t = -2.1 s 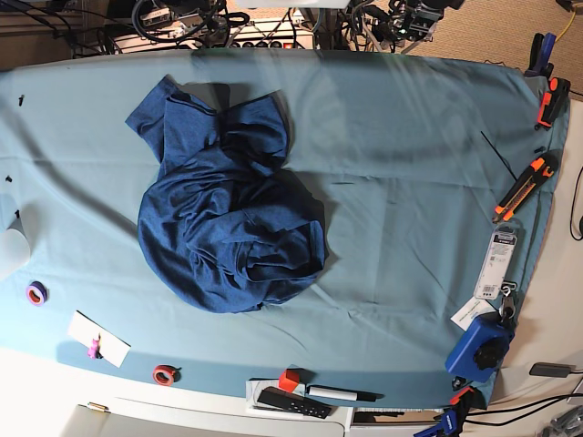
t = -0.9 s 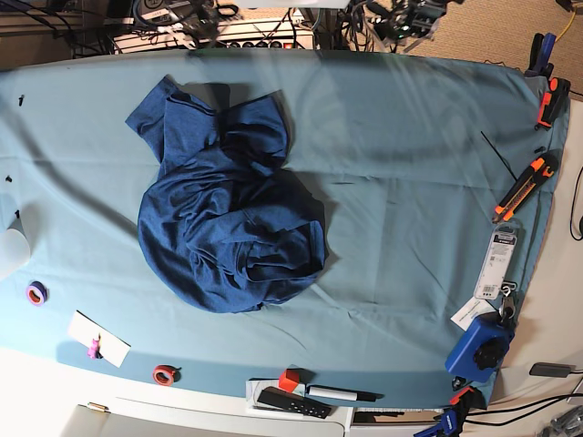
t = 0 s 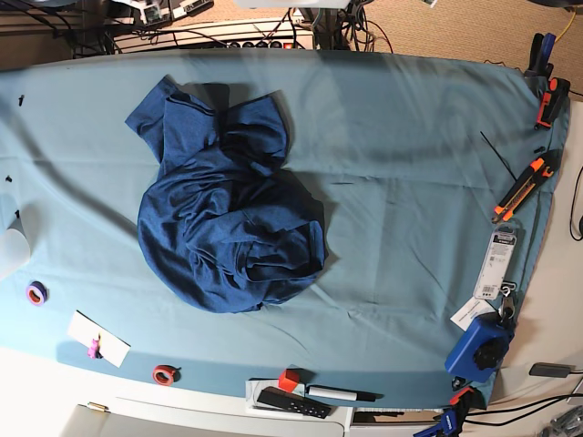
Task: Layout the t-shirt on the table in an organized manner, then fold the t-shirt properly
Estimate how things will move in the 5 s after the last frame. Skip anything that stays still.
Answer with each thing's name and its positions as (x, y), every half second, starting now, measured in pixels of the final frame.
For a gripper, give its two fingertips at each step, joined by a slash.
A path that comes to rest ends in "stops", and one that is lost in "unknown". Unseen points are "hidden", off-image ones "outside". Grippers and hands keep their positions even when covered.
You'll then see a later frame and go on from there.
blue long-sleeve t-shirt: (226, 208) (226, 208) (226, 208) (226, 208) (226, 208) (226, 208) (226, 208) (226, 208) (226, 208) (227, 207) (237, 212)
robot's left gripper: outside (445, 20)/(444, 20) (458, 103)/(458, 102) (446, 139)/(446, 139) (454, 155)/(435, 142) stops
robot's right gripper: (149, 6)/(149, 6) (94, 59)/(93, 59) (123, 107)/(123, 108) (129, 164)/(129, 164) (188, 186)/(164, 197) (243, 207)/(212, 220) (243, 204)/(214, 217) (274, 196)/(246, 212) (258, 201)/(230, 216) (250, 210)/(242, 214) (305, 226)/(302, 227)

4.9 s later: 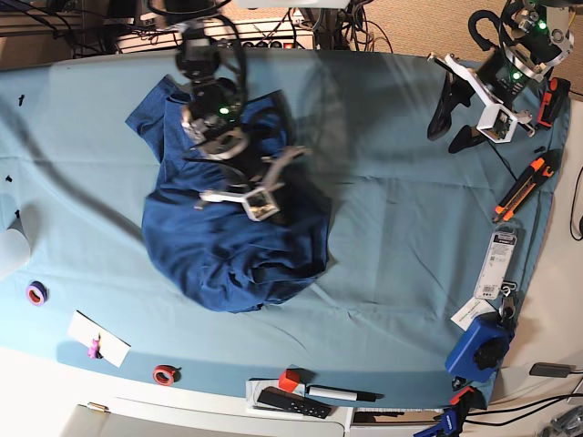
blue long-sleeve t-shirt: (230, 203) (266, 250) (303, 296) (325, 328) (290, 300) (242, 261) (220, 237) (220, 237) (218, 237) (209, 237) (199, 238)
robot's left gripper: (452, 153)/(433, 141) (458, 156)/(437, 146) (458, 156)/(438, 146) (458, 156)/(438, 146) (452, 153)/(432, 143) (446, 169)/(426, 157) (435, 167)/(416, 153) (433, 172)/(414, 158) stops
robot's right gripper: (284, 216)/(281, 217) (408, 298)/(405, 300) outside (320, 422)/(317, 424) (200, 322)/(197, 323) (70, 200)/(68, 199) (62, 174)/(40, 167) (92, 227)/(71, 223) (141, 239)/(121, 237) (147, 228)/(132, 226) (132, 243)/(130, 243)

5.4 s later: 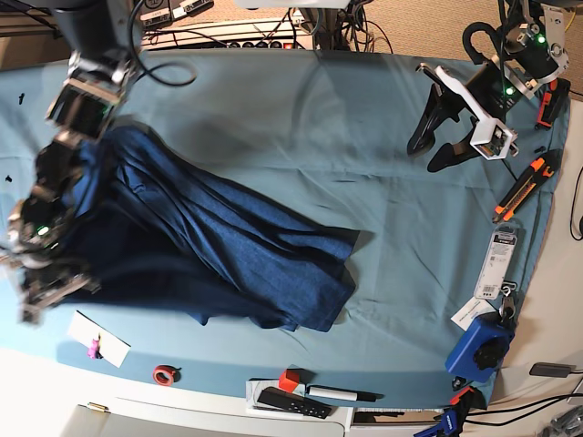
robot's left gripper: (433, 171)/(414, 157) (433, 171)/(414, 157) (433, 172)/(414, 158) (368, 211)/(352, 196) (372, 306)/(357, 296) (352, 305)/(336, 301) (335, 294)/(318, 288) (337, 310)/(336, 310) (335, 315)/(335, 316) (383, 229)/(383, 228) (408, 254)/(389, 246)
robot's right gripper: (60, 298)/(57, 297) (22, 309)/(2, 300) (55, 265)/(33, 260) (73, 185)/(51, 185) (75, 166)/(53, 166) (75, 166)/(53, 167) (75, 166)/(53, 166) (75, 169)/(53, 169) stops

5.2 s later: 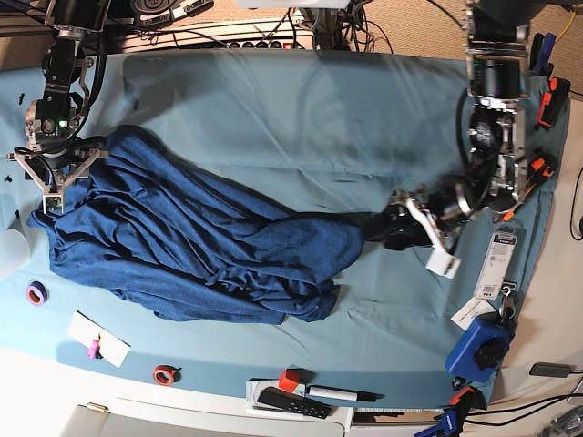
blue long-sleeve t-shirt: (184, 240) (182, 240) (181, 240) (180, 234) (181, 228) (181, 227) (181, 223) (180, 219) (177, 211) (179, 204) (182, 198)
robot's left gripper: (390, 251)/(371, 244) (351, 248)/(333, 238) (321, 223)/(320, 222) (288, 119)/(288, 116) (326, 110)/(325, 108) (327, 109)/(325, 107) (327, 109)/(325, 106) (335, 114)/(334, 112) (375, 127)/(374, 125) (400, 136)/(380, 112) (406, 203)/(383, 182)
robot's right gripper: (76, 172)/(54, 172) (76, 172)/(55, 172) (76, 172)/(55, 172) (68, 173)/(46, 174) (73, 170)/(50, 169) (98, 188)/(75, 178) (84, 189)/(83, 189) (41, 176)/(40, 175) (20, 119)/(19, 119) (23, 122)/(5, 115) (23, 125)/(5, 117)

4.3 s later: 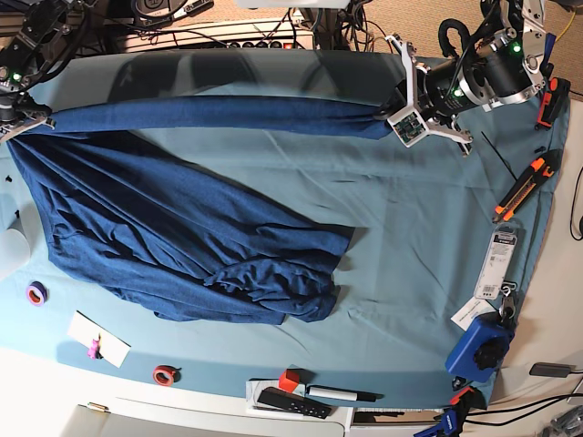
blue long-sleeve t-shirt: (177, 208) (182, 198) (182, 198) (182, 198) (182, 198) (182, 198) (184, 198) (192, 197) (197, 197) stops
robot's left gripper: (381, 123)/(379, 121) (399, 165)/(377, 141) (402, 247)/(382, 234) (342, 262)/(324, 252) (325, 281)/(308, 270) (317, 271)/(315, 270) (332, 257)/(331, 256) (378, 235)/(377, 234) (373, 206)/(373, 206) (372, 224)/(362, 215) (330, 267)/(317, 248)
robot's right gripper: (14, 121)/(13, 120) (22, 124)/(4, 117) (22, 125)/(5, 118) (26, 128)/(8, 120) stops

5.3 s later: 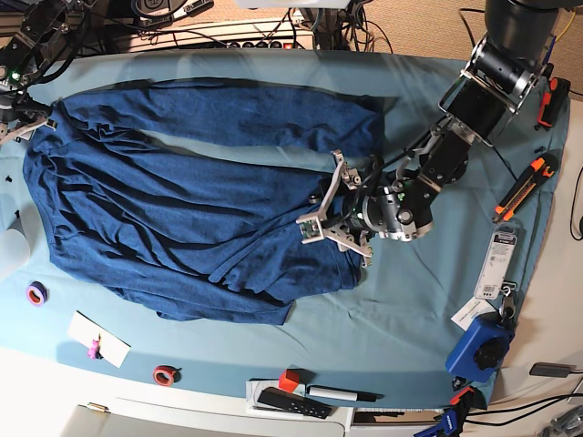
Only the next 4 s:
robot's left gripper: (319, 229)/(311, 206) (324, 240)/(316, 218) (319, 253)/(310, 231) (319, 263)/(307, 242) (348, 252)/(336, 232) (343, 245)/(333, 225) (315, 238)/(306, 217) (310, 238)/(309, 237) (309, 237)/(301, 219)

